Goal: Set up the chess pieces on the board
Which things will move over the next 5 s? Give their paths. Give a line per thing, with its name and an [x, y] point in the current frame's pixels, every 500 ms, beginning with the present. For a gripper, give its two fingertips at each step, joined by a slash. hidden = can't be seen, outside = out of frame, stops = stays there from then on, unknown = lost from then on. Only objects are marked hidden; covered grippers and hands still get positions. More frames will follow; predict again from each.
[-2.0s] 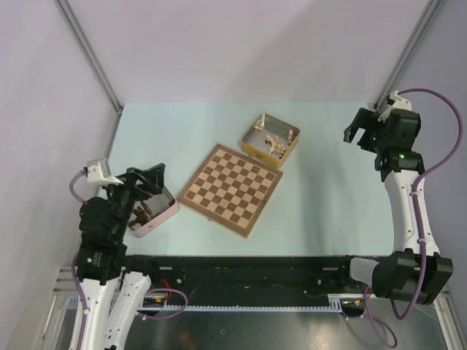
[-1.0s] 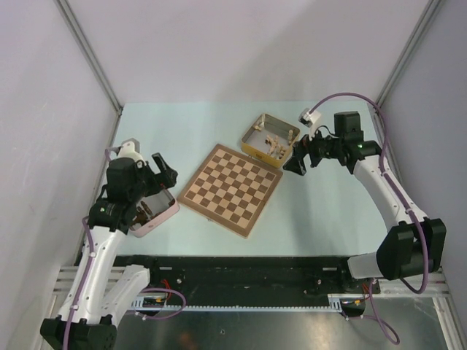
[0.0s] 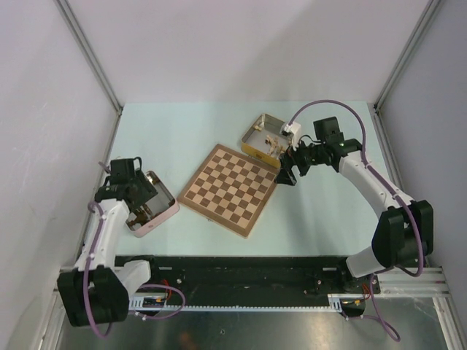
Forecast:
dark brown chess piece: [144, 206] [144, 206] [144, 206] [144, 205] [145, 195] [149, 189] [157, 183] [173, 179] [188, 180] [194, 185] [197, 188]
robot's left gripper: [137, 205]/[152, 194] [140, 203]/[149, 197] [141, 204]/[147, 200] [142, 202]/[145, 200] [140, 194]/[142, 193] [144, 186]/[146, 185] [152, 183]/[154, 182] [166, 179]/[168, 178] [184, 176]/[186, 176] [193, 184]/[195, 184] [196, 186]/[198, 186]
robot's right gripper: [274, 181]/[285, 165] [274, 182]/[284, 167] [274, 182]/[284, 168] [274, 183]/[284, 168] [274, 183]/[283, 168] [272, 186]/[280, 170] [270, 187]/[278, 171] stops

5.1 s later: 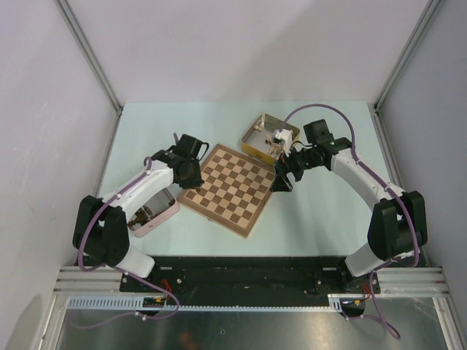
dark brown chess piece: [198, 189] [197, 189] [194, 190] [197, 193] [199, 195] [201, 197] [203, 198] stops
robot's left gripper: [197, 187]/[198, 186] [196, 186]/[198, 186] [193, 188]/[195, 187] [196, 189]/[198, 189] [198, 193]/[200, 193] [201, 195]/[203, 195] [203, 196]/[204, 196] [203, 199]/[205, 199] [200, 199]/[208, 198] [191, 191]/[212, 187] [133, 196]/[148, 184]

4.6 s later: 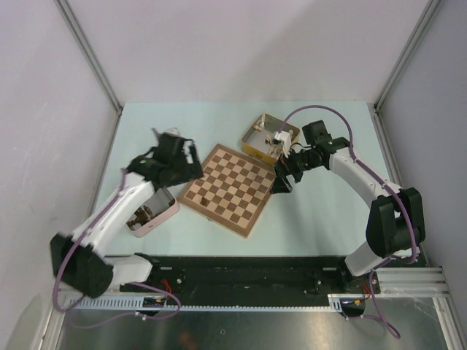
dark brown chess piece: [148, 211] [148, 211] [148, 211] [148, 211] [149, 210] [158, 199] [182, 193] [196, 193] [197, 195] stops
robot's left gripper: [178, 181]/[201, 174] [136, 204]/[149, 194] [142, 210]/[151, 203] [144, 211]/[151, 206] [148, 207]/[149, 206] [158, 197]/[158, 197] [185, 187]/[185, 187] [198, 193]/[198, 193] [198, 194]/[198, 194] [197, 196]/[197, 196] [192, 197]/[199, 196]

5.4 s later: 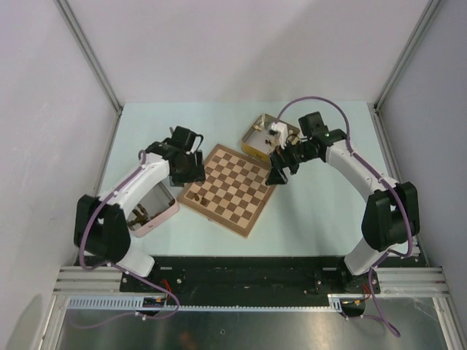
light wooden chess piece: [272, 148] [272, 148] [272, 148] [272, 148] [272, 148] [272, 148] [275, 141] [271, 157] [264, 174] stops
robot's left gripper: [185, 185]/[203, 182] [162, 168]/[188, 161] [160, 181]/[185, 173] [161, 181]/[186, 172] [162, 182]/[186, 173] [161, 181]/[186, 172] [161, 181]/[185, 172] [161, 185]/[185, 175] [161, 186]/[185, 176] stops
robot's right gripper: [266, 183]/[275, 169] [269, 139]/[281, 132] [273, 143]/[279, 139] [272, 144]/[278, 141] [271, 145]/[276, 142] [273, 143]/[274, 143] [276, 126]/[277, 126] [269, 166]/[269, 166] [262, 168]/[263, 168] stops

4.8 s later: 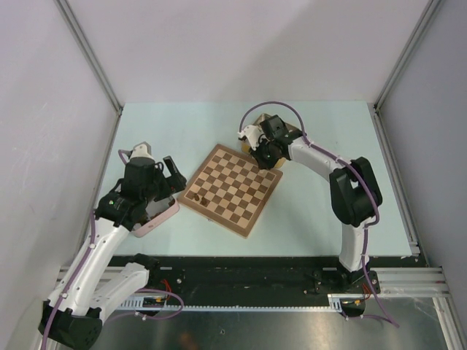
light wooden chess piece: hidden hidden hidden hidden hidden [278, 149] [278, 149] [278, 149] [278, 148] [277, 132] [250, 139]
robot's right gripper: [260, 167]/[261, 167] [261, 169]/[261, 168] [260, 171]/[262, 167] [262, 139]/[266, 136] [274, 141]/[278, 139] [277, 145]/[281, 142] [278, 147]/[281, 145] [279, 146]/[279, 146] [280, 146]/[280, 146] [279, 129]/[279, 129] [256, 134]/[257, 134]

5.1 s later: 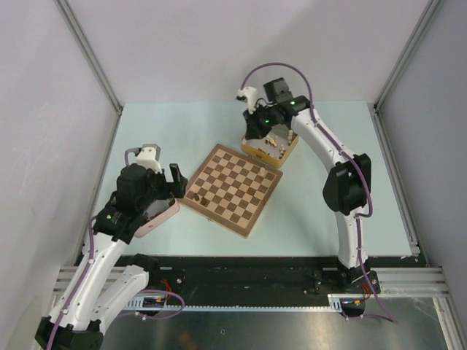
light wooden chess piece: [244, 141] [230, 144] [228, 148] [232, 151] [229, 154] stops
robot's left gripper: [161, 179]/[186, 179] [159, 174]/[185, 176] [152, 172]/[179, 174] [152, 172]/[179, 174] [152, 172]/[179, 174] [152, 172]/[179, 174] [152, 172]/[179, 174] [152, 172]/[179, 174] [150, 172]/[177, 173] [149, 171]/[175, 171] [136, 190]/[156, 179]
robot's right gripper: [248, 137]/[248, 137] [232, 142]/[232, 142] [229, 145]/[229, 144] [233, 148]/[233, 148] [229, 152]/[230, 152] [229, 154]/[229, 153] [227, 154]/[228, 153] [226, 157]/[229, 151] [225, 149]/[233, 135] [261, 157]/[272, 144] [273, 159]/[281, 148]

